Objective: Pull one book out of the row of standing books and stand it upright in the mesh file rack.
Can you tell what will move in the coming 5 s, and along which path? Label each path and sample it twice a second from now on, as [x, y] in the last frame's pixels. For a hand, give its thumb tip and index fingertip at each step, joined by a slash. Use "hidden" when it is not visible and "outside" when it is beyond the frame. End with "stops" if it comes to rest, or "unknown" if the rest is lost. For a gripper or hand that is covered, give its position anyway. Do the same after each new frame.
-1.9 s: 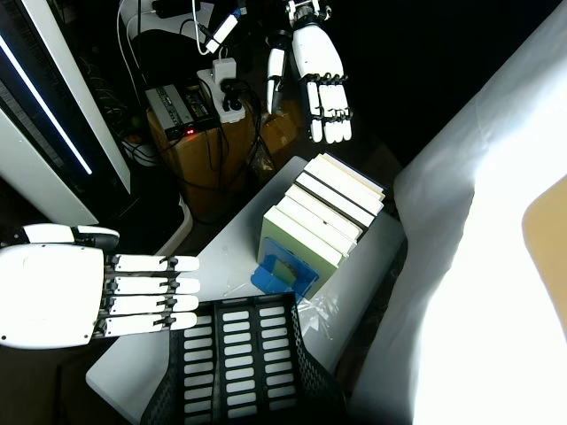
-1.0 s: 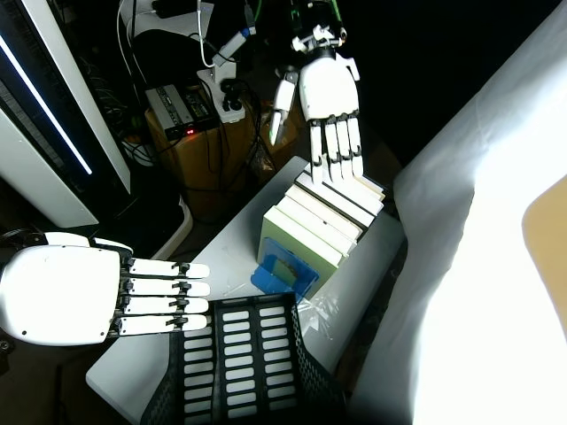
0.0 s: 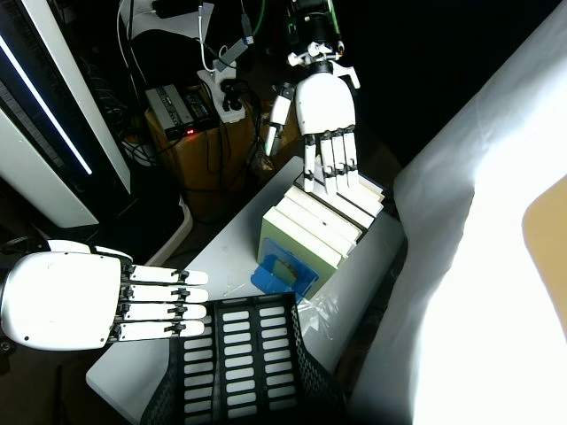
beige book: [317, 221] [316, 221] [310, 218] [296, 209] [284, 202] [277, 198] [273, 195] stops
left robot hand: [132, 260]/[208, 278] [133, 259]/[208, 279] [133, 260]/[207, 280] [132, 261]/[204, 284] [130, 263]/[202, 285] [129, 264]/[202, 286] [129, 265]/[201, 287] [135, 254]/[209, 269] [157, 223]/[229, 227] [194, 200]/[254, 193] [226, 190]/[274, 171]
right robot hand: [268, 155]/[308, 191] [263, 158]/[303, 195] [254, 156]/[293, 193] [238, 145]/[274, 182] [222, 136]/[255, 172] [207, 126]/[241, 166] [201, 115]/[234, 159] [220, 103]/[261, 147] [258, 92]/[313, 123] [293, 91]/[351, 100] [309, 90]/[368, 89]

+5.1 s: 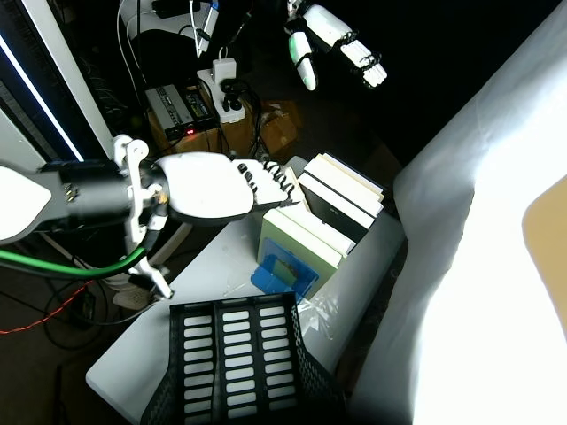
beige book: [272, 194] [272, 194] [272, 194] [272, 194] [272, 194] [274, 196] [276, 197] [271, 204] [271, 205] [275, 206] [277, 199]
left robot hand: [232, 189]/[277, 167] [243, 178]/[285, 157] [253, 171]/[294, 149] [254, 168]/[295, 142] [248, 173]/[287, 146] [248, 175]/[289, 153] [248, 178]/[290, 160] [242, 183]/[274, 168] [242, 184]/[270, 170] [244, 184]/[273, 171] [246, 176]/[276, 161]
right robot hand: [312, 89]/[370, 87] [320, 87]/[378, 79] [326, 83]/[383, 72] [332, 75]/[386, 62] [330, 76]/[384, 62] [329, 76]/[382, 62] [328, 75]/[380, 62] [329, 70]/[381, 59] [330, 66]/[382, 55] stops

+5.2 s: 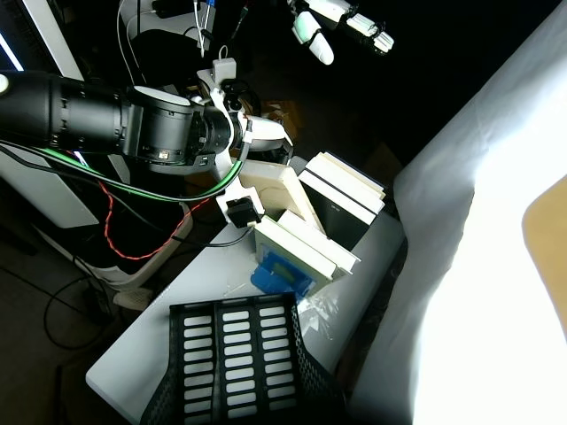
beige book: [277, 195] [283, 189] [287, 186] [291, 178] [296, 176] [296, 183] [278, 235] [253, 304] [242, 332] [246, 335] [263, 327]
left robot hand: [247, 172]/[277, 157] [252, 170]/[285, 157] [256, 169]/[293, 154] [261, 167]/[302, 150] [265, 166]/[311, 146] [265, 175]/[316, 157] [247, 217]/[303, 206] [222, 268]/[284, 265] [216, 292]/[275, 293] [221, 304]/[273, 312] [236, 305]/[282, 307]
right robot hand: [330, 64]/[382, 53] [330, 65]/[382, 53] [329, 66]/[383, 55] [328, 68]/[383, 58] [328, 69]/[383, 59] [328, 70]/[383, 59] [328, 71]/[382, 61] [326, 73]/[380, 64] [323, 76]/[378, 67] [323, 77]/[377, 69] [320, 78]/[375, 72]

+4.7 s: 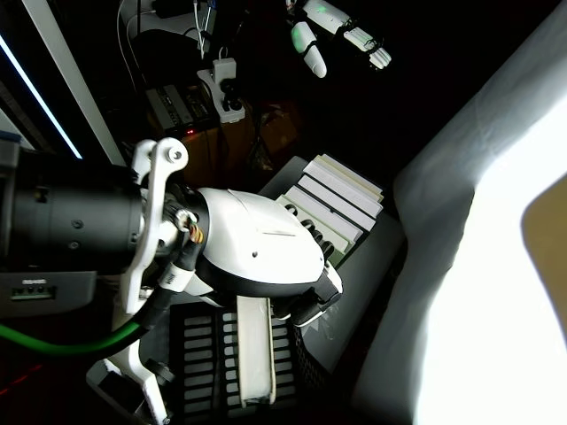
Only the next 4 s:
beige book: [254, 328] [269, 326] [276, 356] [280, 368] [279, 372] [275, 369] [278, 334] [284, 323] [282, 332]
left robot hand: [229, 303]/[276, 309] [241, 306]/[285, 305] [249, 336]/[293, 330] [254, 352]/[299, 346] [254, 363]/[299, 362] [251, 374]/[296, 371] [246, 352]/[327, 325] [242, 330]/[321, 305] [225, 277]/[321, 267]
right robot hand: [322, 77]/[377, 69] [318, 79]/[374, 73] [314, 89]/[369, 86] [312, 93]/[367, 90] [312, 95]/[367, 92] [311, 96]/[366, 93] [312, 97]/[366, 94] [311, 97]/[366, 95] [309, 100]/[366, 99]

